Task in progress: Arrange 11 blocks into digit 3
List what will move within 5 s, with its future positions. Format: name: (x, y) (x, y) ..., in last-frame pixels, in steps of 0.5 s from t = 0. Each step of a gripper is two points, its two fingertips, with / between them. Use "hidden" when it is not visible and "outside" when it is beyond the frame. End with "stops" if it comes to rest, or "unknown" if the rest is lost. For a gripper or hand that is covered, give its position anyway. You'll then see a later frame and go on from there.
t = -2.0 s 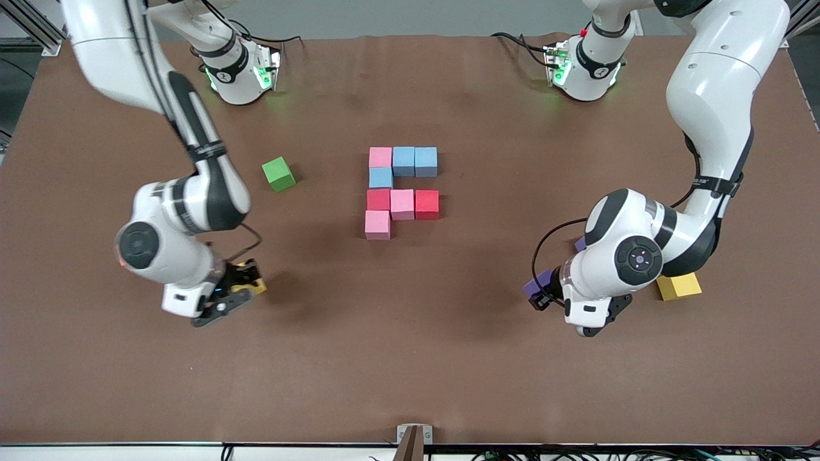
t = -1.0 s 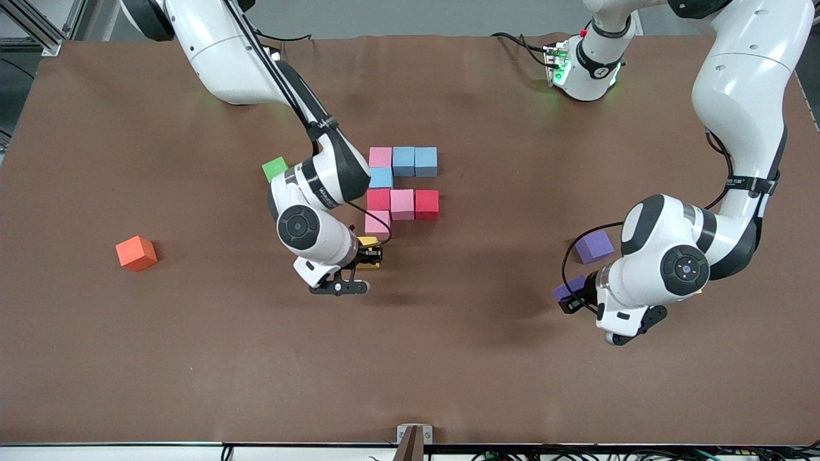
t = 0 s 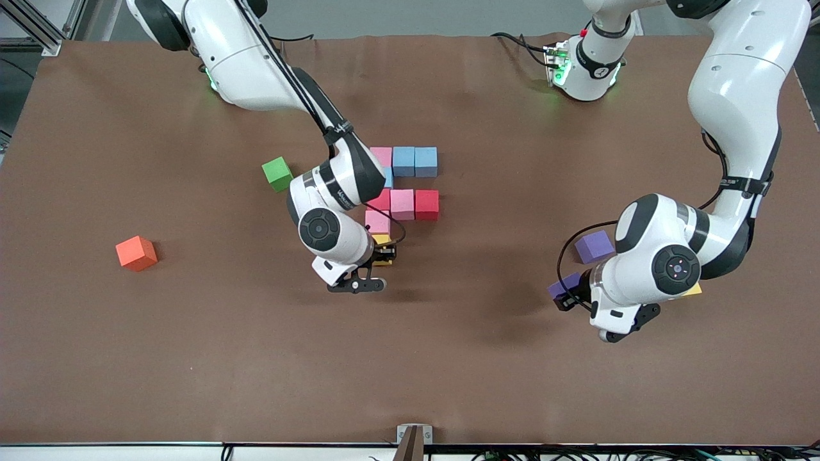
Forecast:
purple block: (566, 291) (562, 287) (559, 286) (555, 285) (541, 281) (528, 278) (514, 275) (500, 274) (486, 273) (472, 272) (459, 271)
robot's left gripper: (560, 299)/(579, 287) (557, 297)/(575, 285) (554, 295)/(573, 283) (550, 295)/(568, 282) (535, 291)/(552, 276) (525, 289)/(541, 273) (511, 286)/(526, 269) (498, 285)/(510, 267) (483, 283)/(492, 263) (474, 288)/(483, 268) (457, 283)/(462, 262)

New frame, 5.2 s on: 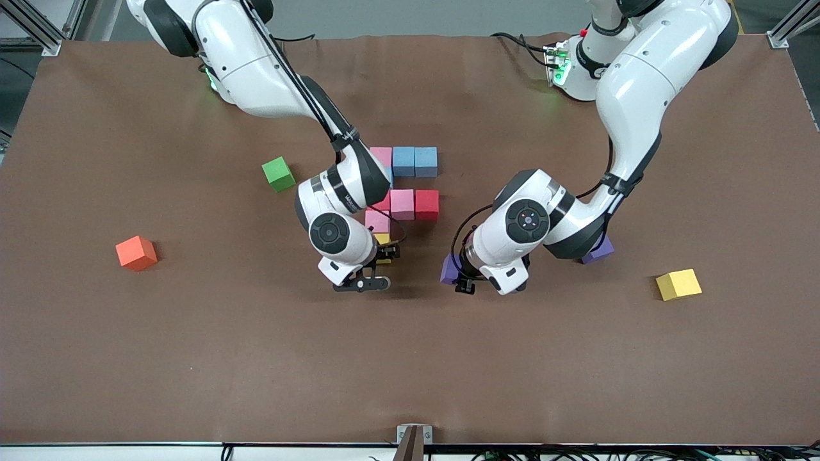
purple block: (455, 270) (445, 268) (425, 265) (410, 257) (405, 254) stops
robot's left gripper: (456, 283)/(459, 261) (449, 282)/(448, 260) (426, 276)/(424, 255) (412, 267)/(410, 247) (408, 263)/(407, 243) (406, 261)/(405, 242) (403, 261)/(402, 242) (404, 268)/(403, 236) (426, 281)/(428, 246) (499, 289)/(511, 253) (575, 282)/(598, 253)
robot's right gripper: (365, 257)/(391, 255) (334, 262)/(371, 261) (187, 278)/(227, 288) (53, 263)/(100, 268) (31, 228)/(80, 231) (34, 207)/(86, 208) (28, 203)/(81, 203) stops

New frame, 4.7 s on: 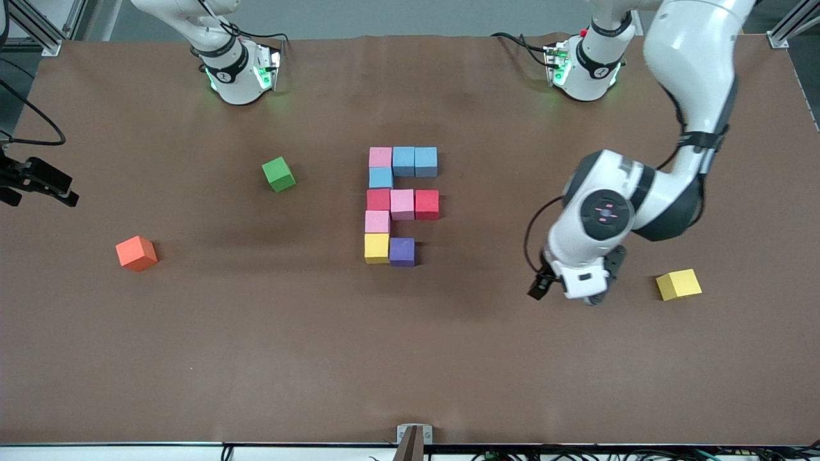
purple block: hidden (593, 247) (593, 247) (593, 247) (592, 248) (560, 257) (513, 268) (471, 268) (448, 264) (439, 260) (433, 256)
robot's left gripper: (537, 288)/(555, 256) (597, 274)/(625, 250) (603, 264)/(633, 248) (590, 258)/(619, 245) (585, 255)/(605, 247) (563, 268)/(579, 257) (512, 281)/(523, 264) (469, 281)/(473, 260) (453, 277)/(452, 256) (440, 269)/(437, 250) (434, 265)/(432, 246)

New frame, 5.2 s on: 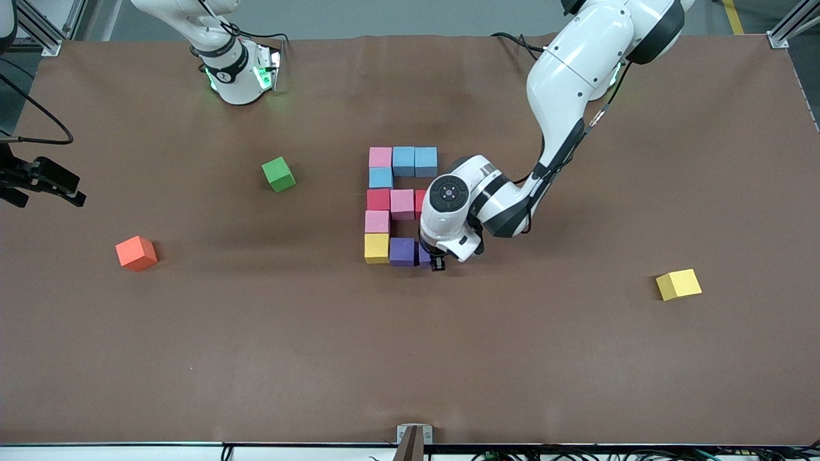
robot's left gripper: (434, 264)/(432, 245) (431, 262)/(430, 243) (430, 262)/(429, 243) (429, 262)/(428, 243) (428, 264)/(427, 238) (428, 273)/(428, 240) (462, 281)/(476, 245) (539, 271)/(568, 239) (611, 220)/(656, 199) (659, 174)/(712, 166) (654, 154)/(709, 152)

